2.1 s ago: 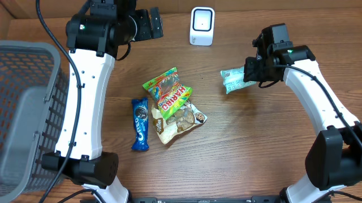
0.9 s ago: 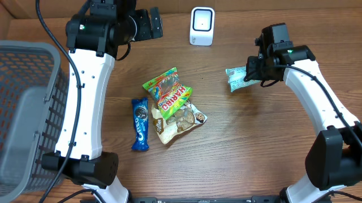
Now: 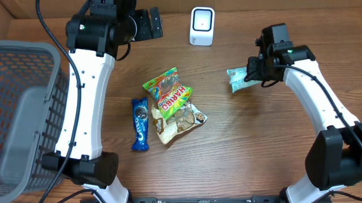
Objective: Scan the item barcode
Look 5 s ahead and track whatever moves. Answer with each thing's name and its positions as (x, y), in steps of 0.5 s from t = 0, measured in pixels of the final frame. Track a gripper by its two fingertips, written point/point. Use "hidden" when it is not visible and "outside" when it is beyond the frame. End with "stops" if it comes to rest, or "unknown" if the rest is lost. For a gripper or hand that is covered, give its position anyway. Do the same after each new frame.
light teal packet: (244, 78) (245, 78) (245, 78) (248, 75) (251, 72) (247, 68) (250, 65) stops
robot's right gripper: (253, 73)/(253, 73) (254, 73)/(254, 73) (254, 73)/(254, 73) (255, 73)/(255, 73) (258, 67)/(258, 67) (254, 64)/(255, 64) (258, 62)/(258, 62) stops

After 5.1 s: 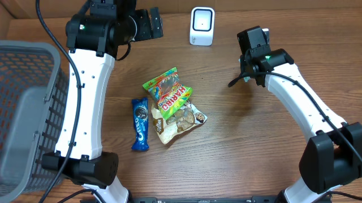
light teal packet: (250, 66) (244, 50) (229, 25) (215, 6) (212, 7) (213, 7) hidden (269, 71) (270, 77) (270, 86) (270, 90)
robot's right gripper: (259, 63)/(259, 63) (257, 39)/(257, 39) outside (219, 7)/(219, 7) (217, 9)/(217, 9) (218, 11)/(218, 11) (247, 16)/(247, 16) (280, 72)/(280, 72) (280, 75)/(280, 75) (279, 72)/(294, 79) (273, 66)/(288, 73)

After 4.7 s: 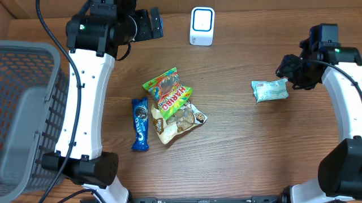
green Haribo candy bag: (168, 92) (168, 92) (168, 92) (168, 92) (168, 92) (169, 92) (171, 91) (176, 88) (218, 73) (221, 66) (215, 73)
beige and brown snack pouch: (177, 120) (177, 120) (177, 120) (177, 120) (177, 120) (177, 122) (177, 127) stops
robot's right gripper: (276, 72)/(291, 79) (270, 66)/(285, 73) (267, 65)/(283, 73) (266, 66)/(282, 74) (213, 63)/(232, 64) (177, 82)/(195, 83) (173, 93)/(180, 93) (186, 87)/(186, 87) (227, 66)/(227, 66) (228, 70)/(228, 70) (189, 96)/(209, 82)

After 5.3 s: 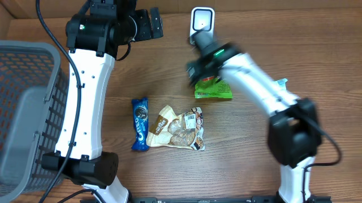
robot's right gripper: (195, 72)/(220, 65) (224, 67)/(241, 72) (222, 69)/(239, 73) stops

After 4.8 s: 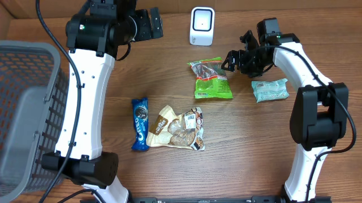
green Haribo candy bag: (211, 78) (211, 78) (211, 78) (211, 78) (212, 71) (216, 27) (233, 3) (223, 7) (221, 10) (227, 22) (254, 46)
robot's right gripper: (222, 68)/(240, 71) (222, 72)/(240, 76) (212, 76)/(230, 77) (218, 80)/(219, 80) (221, 73)/(221, 73) (220, 32)/(220, 32) outside (223, 5)/(223, 5) (223, 5)/(223, 5) (228, 21)/(228, 21) (271, 55)/(271, 55)

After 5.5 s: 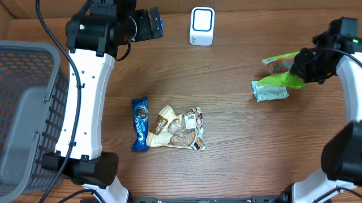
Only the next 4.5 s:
green Haribo candy bag: (282, 70) (279, 77) (277, 82) (277, 82) (277, 87) (279, 88) (282, 87) stops
beige and brown snack pouch: (178, 129) (178, 129) (178, 129) (178, 129) (178, 129) (178, 129) (178, 129) (184, 118) (192, 104) (199, 90)
robot's right gripper: (291, 71)/(291, 71) (289, 76)/(289, 76) (287, 81)/(287, 81) (288, 81)/(288, 81) (281, 78)/(293, 86) (241, 60)/(260, 63) (198, 109)/(214, 104) (197, 122)/(204, 119) (206, 88)/(207, 88) (207, 82)/(221, 87)

